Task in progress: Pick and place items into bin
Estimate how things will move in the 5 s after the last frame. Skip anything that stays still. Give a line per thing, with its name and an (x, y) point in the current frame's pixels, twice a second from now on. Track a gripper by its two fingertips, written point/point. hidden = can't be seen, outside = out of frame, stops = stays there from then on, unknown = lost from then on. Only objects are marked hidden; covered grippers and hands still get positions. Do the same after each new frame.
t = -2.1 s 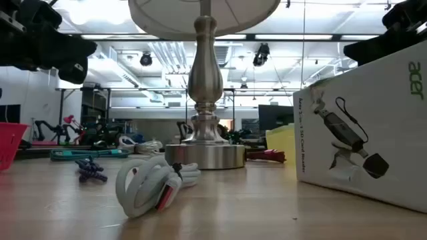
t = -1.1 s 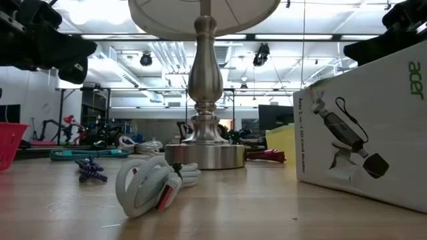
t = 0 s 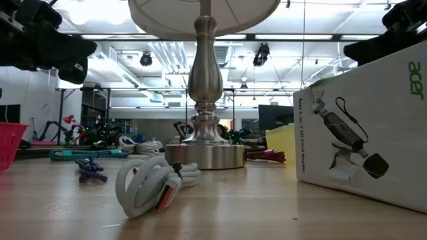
robot's left gripper: (97, 50)/(97, 50) (97, 50)/(97, 50) (97, 50)/(97, 50) (98, 31)/(98, 31) (102, 19)/(102, 19) (105, 20)/(103, 15) stops
robot's right gripper: (343, 51)/(343, 51) (343, 51)/(343, 51) (342, 49)/(342, 49) (336, 43)/(336, 44) (332, 12)/(329, 27) (329, 10)/(329, 32) (341, 47)/(345, 65) (358, 92)/(364, 105) (368, 130)/(376, 137) (373, 152)/(381, 154) (377, 159)/(383, 160)

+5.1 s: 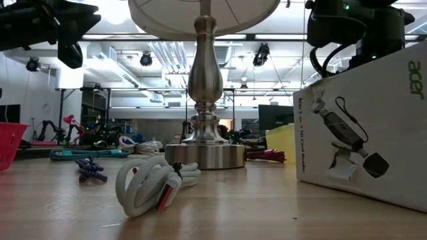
robot's left gripper: (105, 19)/(103, 14) (105, 20)/(103, 15) (105, 20)/(103, 16) (105, 21)/(103, 16) (105, 21)/(104, 17) (105, 22)/(104, 17) (106, 22)/(104, 17) (106, 23)/(104, 18) (107, 26)/(105, 21) (109, 30)/(108, 25) (111, 32)/(109, 28)
robot's right gripper: (377, 158)/(383, 159) (358, 127)/(363, 131) (403, 49)/(383, 63) outside outside outside outside outside outside outside outside

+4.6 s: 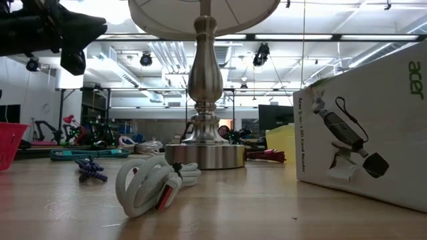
white and green Acer box: (372, 132) (372, 132) (372, 132) (372, 132) (372, 132) (372, 132) (372, 132) (372, 132) (372, 132) (358, 146) (335, 169)
robot's right gripper: outside outside outside outside outside outside outside (336, 6)/(348, 38) outside/(352, 36) (329, 9)/(355, 61) (342, 51)/(368, 88)

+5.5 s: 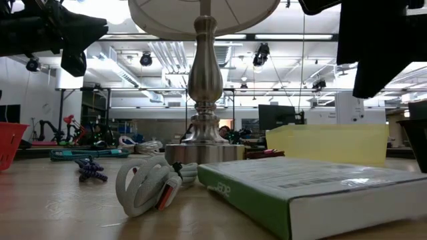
white and green Acer box: (311, 192) (311, 192) (311, 192) (311, 192) (311, 192) (291, 202) (284, 205) (275, 153) (265, 86) (254, 20) (224, 12)
coiled white cable: (154, 185) (154, 185) (154, 185) (154, 185) (154, 185) (151, 184) (149, 184) (144, 183) (139, 181) (134, 179) (134, 179)
robot's left gripper: (111, 32)/(109, 28) (112, 34)/(110, 30) (112, 35)/(111, 31) (112, 37)/(111, 32) (114, 41)/(113, 37) (114, 42)/(113, 37) (114, 42)/(113, 37) (114, 41)/(113, 37) (114, 41)/(113, 37) (114, 41)/(113, 37) (104, 27)/(101, 21)
robot's right gripper: (346, 67)/(359, 97) (309, 56)/(335, 89) (236, 13)/(280, 66) (278, 113)/(331, 137) (310, 147)/(360, 163) (299, 204)/(364, 237) (314, 215)/(354, 236) (353, 234)/(353, 234) (339, 167)/(339, 167) (306, 35)/(306, 35) outside

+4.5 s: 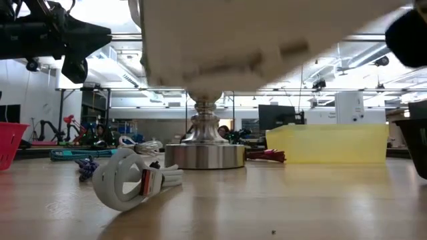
white and green Acer box: (254, 20) (224, 12) (193, 3) (178, 0) (172, 0) (167, 0) (163, 0) (159, 0) (165, 1) (153, 77) (155, 142)
robot's left gripper: (114, 41)/(113, 37) (104, 27)/(101, 21) (85, 36)/(71, 3) (75, 45)/(63, 7) (99, 39)/(89, 0) (130, 47)/(125, 12) (133, 53)/(131, 17) (134, 46)/(130, 11) (127, 40)/outside (143, 37)/outside (142, 42)/(139, 0)
robot's right gripper: (306, 35)/(306, 35) outside (236, 1)/(236, 1) (213, 1)/(213, 1) (211, 4)/(211, 5) (207, 13)/(207, 13) (204, 24)/(204, 25) (201, 16)/(201, 16) (206, 15)/(206, 16) stops

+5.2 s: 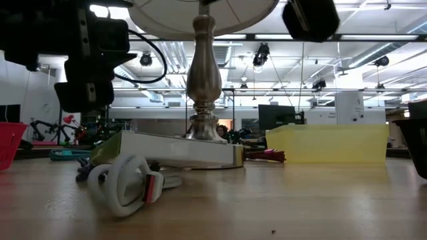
white and green Acer box: (162, 151) (162, 151) (162, 151) (162, 151) (162, 151) (162, 151) (155, 144) (146, 114) (125, 53) (108, 28) (85, 19)
robot's left gripper: (138, 41)/outside (122, 31)/outside (121, 31)/outside (120, 32)/outside (120, 32)/outside (120, 32)/outside (120, 32)/outside (122, 27)/outside outside outside outside
robot's right gripper: (198, 1)/(199, 2) outside (226, 71)/(221, 88) (229, 152)/(209, 121) (210, 184)/(191, 140) (199, 174)/(188, 139) (189, 165)/(184, 145) (172, 116)/(173, 113) (150, 30)/(153, 32) outside outside

